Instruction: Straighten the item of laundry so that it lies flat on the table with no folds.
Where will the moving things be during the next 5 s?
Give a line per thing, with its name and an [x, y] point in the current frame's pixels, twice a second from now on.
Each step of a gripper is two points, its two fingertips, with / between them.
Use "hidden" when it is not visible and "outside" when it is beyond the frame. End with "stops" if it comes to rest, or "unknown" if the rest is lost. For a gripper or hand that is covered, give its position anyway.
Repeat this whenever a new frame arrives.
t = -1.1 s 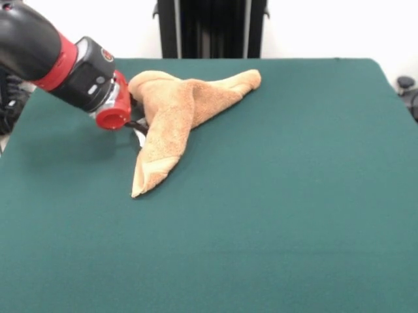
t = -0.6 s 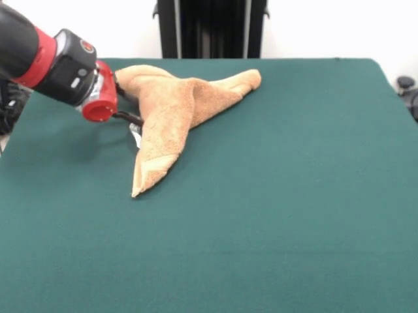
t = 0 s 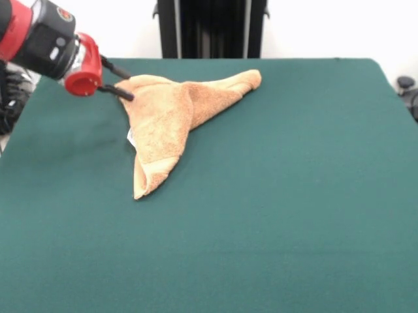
orange towel: [174, 117] [174, 117] [174, 117] [174, 117] [174, 117] [174, 117] [175, 117] [175, 118] [179, 119] [190, 123] [206, 135]
gripper: [131, 97]/[128, 81] [130, 82]/[129, 66] [134, 100]/[134, 84] [137, 106]/[138, 90] [149, 103]/[149, 87] [171, 91]/[169, 75] [175, 105]/[172, 90] [176, 120]/[172, 106] [179, 118]/[176, 110] [190, 118]/[190, 118] [224, 120]/[224, 120]

